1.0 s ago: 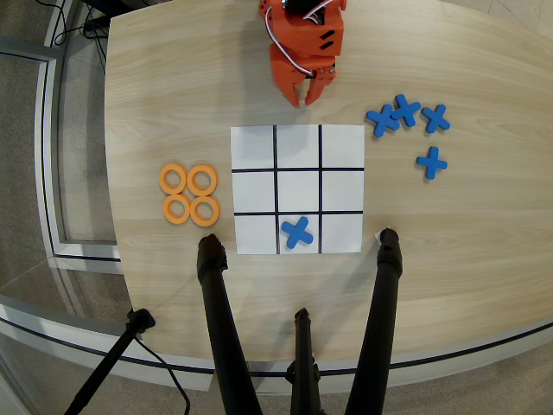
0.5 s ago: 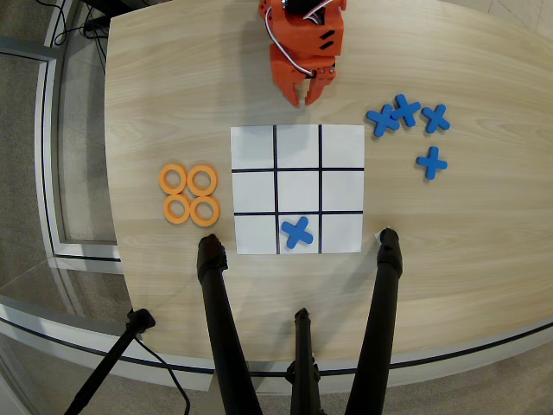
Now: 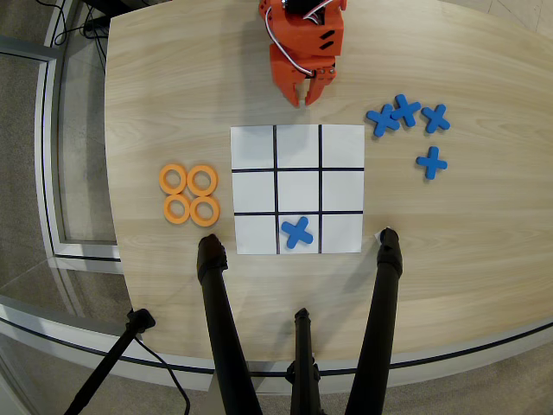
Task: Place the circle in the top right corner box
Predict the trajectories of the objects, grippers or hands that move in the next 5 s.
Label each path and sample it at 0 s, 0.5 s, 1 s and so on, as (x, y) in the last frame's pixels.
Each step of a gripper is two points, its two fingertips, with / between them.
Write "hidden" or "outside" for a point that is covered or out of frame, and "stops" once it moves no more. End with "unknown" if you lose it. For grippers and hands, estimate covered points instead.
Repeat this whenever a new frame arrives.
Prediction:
orange ring: (202, 180) (202, 180) (202, 180) (202, 180) hidden hidden hidden hidden hidden hidden (254, 146)
gripper: (298, 102)/(302, 102) (280, 101)/(299, 103) (235, 155)/(259, 164) (216, 182)/(237, 192) (211, 182)/(231, 192) (206, 180)/(226, 191) (205, 178)/(224, 189) (206, 172)/(225, 183) (212, 132)/(231, 142) (212, 124)/(215, 125) (234, 118)/(237, 119)

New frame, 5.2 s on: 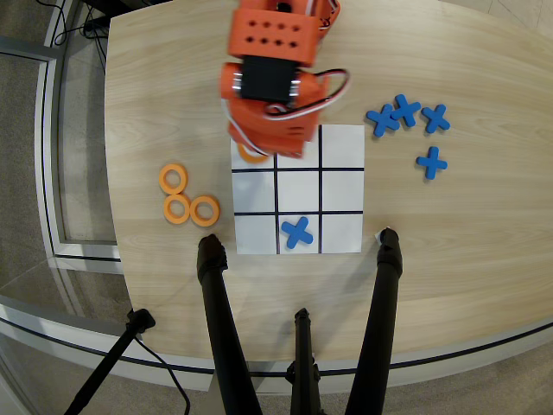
orange ring: (254, 146) hidden hidden hidden hidden hidden (253, 231) stops
gripper: (268, 144)/(272, 145) (273, 223)/(276, 224) (266, 239)/(269, 241) (267, 235)/(272, 237) (258, 239)/(272, 244) (277, 126)/(295, 128) (294, 92)/(297, 92) (239, 73)/(239, 73) (221, 14)/(221, 14) stops

